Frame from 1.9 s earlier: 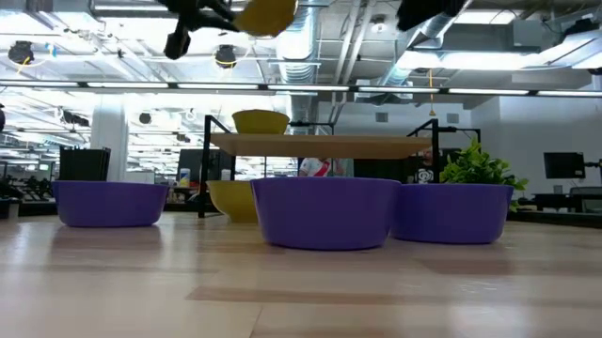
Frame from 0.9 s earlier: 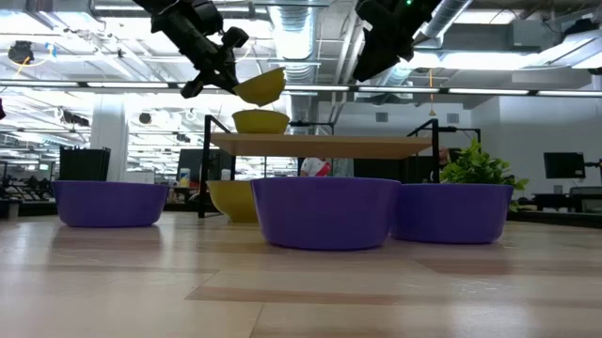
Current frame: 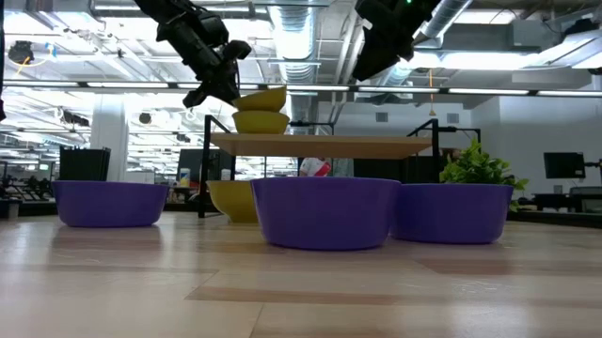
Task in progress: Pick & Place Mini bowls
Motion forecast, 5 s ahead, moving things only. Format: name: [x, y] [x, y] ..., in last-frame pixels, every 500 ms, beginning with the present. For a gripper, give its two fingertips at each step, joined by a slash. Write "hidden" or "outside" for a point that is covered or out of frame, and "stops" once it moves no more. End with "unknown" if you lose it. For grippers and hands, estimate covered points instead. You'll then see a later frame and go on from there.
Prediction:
small yellow bowl: [261, 100] [259, 106] [259, 112] [260, 114] stops
robot's left gripper: [242, 109]/[243, 107] [240, 111]/[241, 110] [239, 112]/[242, 109] [239, 112]/[244, 107] [242, 106]/[246, 102] [241, 105]/[243, 106] [244, 98]/[248, 101] [243, 105]/[247, 108] [245, 95]/[249, 98] [249, 66]/[253, 63] [250, 34]/[251, 26]
robot's right gripper: [354, 77]/[358, 80] [352, 74]/[356, 77] [352, 73]/[356, 76] [351, 72]/[355, 75] [351, 72]/[355, 75] [351, 72]/[355, 75] [348, 69]/[353, 73] [349, 70]/[353, 73] [348, 69]/[352, 73] [336, 57]/[340, 62] [328, 32]/[331, 39]

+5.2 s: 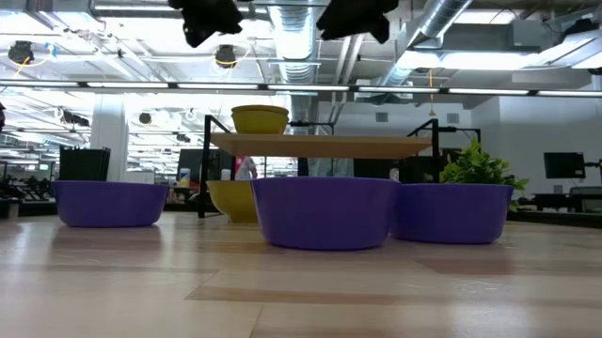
robot's left gripper: [240, 28]/[239, 16] [204, 41]/[204, 29] [193, 69]/[192, 59] [198, 74]/[198, 63] stops
robot's right gripper: [318, 30]/[321, 39] [306, 46]/[312, 54] [293, 105]/[299, 109] [270, 150]/[272, 146] [272, 159]/[270, 154] [274, 174]/[271, 169] [276, 191]/[272, 184] stops

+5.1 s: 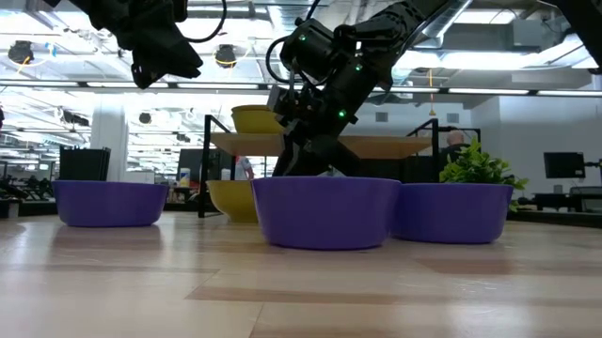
small yellow bowl: [246, 200] [246, 200] [249, 197] [253, 194] [254, 185] [254, 165] [255, 152] [253, 147] [251, 145] [246, 143] [241, 142]
robot's left gripper: [200, 73]/[200, 62] [202, 71]/[202, 60] [203, 69]/[203, 58] [203, 69]/[203, 58] [205, 82]/[204, 70] [211, 112]/[205, 104] [218, 110]/[203, 115] [222, 138]/[202, 148] [233, 132]/[213, 143] [227, 142]/[216, 148] [217, 145]/[215, 146]
robot's right gripper: [277, 190]/[273, 184] [278, 190]/[273, 184] [275, 187]/[275, 186] [278, 190]/[278, 190] [289, 179]/[289, 179] [282, 150]/[282, 150] [283, 133]/[283, 133] [283, 132]/[283, 132] [275, 127]/[275, 127] [275, 127]/[275, 127] [272, 122]/[272, 122]

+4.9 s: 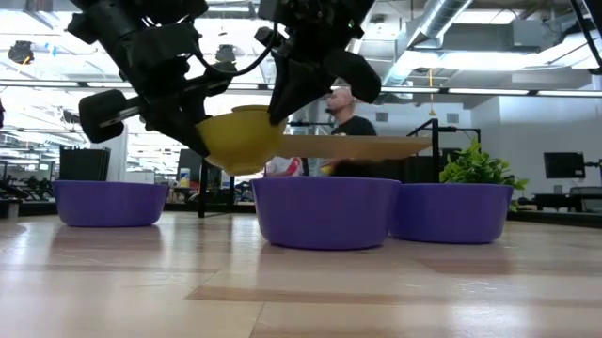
small yellow bowl: [241, 142] [241, 142] [243, 136] [241, 140] [242, 134] [254, 92] [266, 42] [268, 60] [261, 88] [261, 95] [260, 98]
robot's left gripper: [217, 145]/[215, 146] [219, 144]/[217, 145] [218, 144]/[217, 145] [216, 146]/[214, 147] [214, 148]/[213, 149] [248, 91]/[247, 91] [262, 34]/[261, 34] [271, 50]/[271, 51] [261, 94]/[261, 94] [264, 96]/[264, 95] [261, 101]/[261, 101]
robot's right gripper: [272, 123]/[272, 123] [276, 126]/[270, 122] [286, 124]/[276, 114] [300, 103]/[294, 98] [330, 43]/[328, 45] outside outside [370, 21]/[372, 30] [370, 46]/[374, 51] [374, 55]/[377, 60] [374, 55]/[377, 59]

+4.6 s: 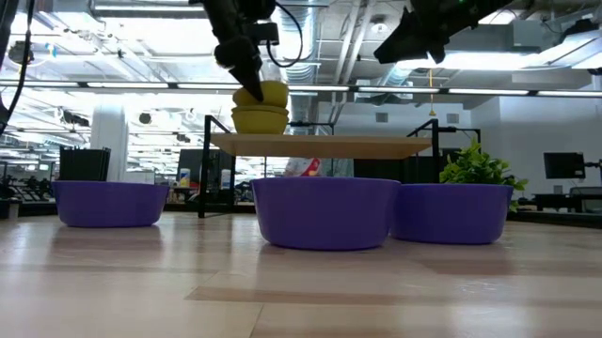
robot's left gripper: [262, 99]/[262, 99] [261, 101]/[261, 101] [261, 102]/[259, 101] [259, 93]/[258, 92] [255, 65]/[255, 63] [239, 11]/[240, 2] [231, 2]/outside outside outside [254, 4]/outside outside
robot's right gripper: [374, 57]/[378, 61] [374, 55]/[377, 59] [375, 56]/[378, 60] [374, 55]/[378, 60] [374, 55]/[378, 60] [373, 47]/[375, 53] outside/[366, 0] outside outside/[425, 10] [435, 83]/[435, 97] [443, 155]/[442, 156]

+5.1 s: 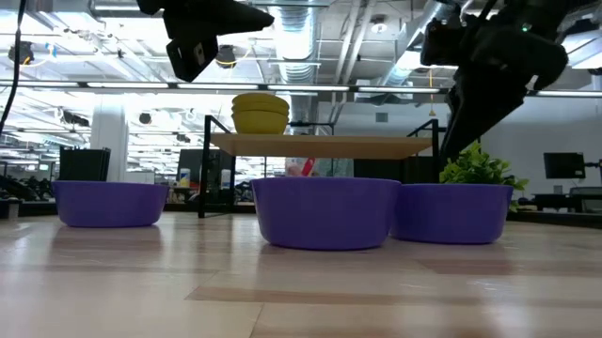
purple bowl: [447, 213] [447, 213] [446, 213] [445, 213] [445, 214] [446, 214] [448, 214] [452, 213] [426, 162] [389, 104] [348, 76]
purple bowl: [325, 212] [325, 212] [320, 212] [314, 212] [312, 212] stops
robot's left gripper: outside outside [182, 43]/[171, 24] [178, 54]/[168, 36] [179, 52]/[169, 34] [179, 52]/[169, 34] [179, 52]/[169, 34] [179, 52]/[169, 33] [178, 52]/[169, 33] [178, 53]/[169, 33] [184, 56]/[178, 37]
robot's right gripper: [445, 158]/[442, 159] [436, 161]/[432, 162] [432, 197]/[432, 197] [446, 222]/[447, 222] [436, 202]/[437, 203] [439, 203]/[440, 205] [436, 203]/[437, 203] [437, 203]/[437, 203] [432, 162]/[432, 162] [383, 91]/[383, 91] [365, 82]/[365, 82]

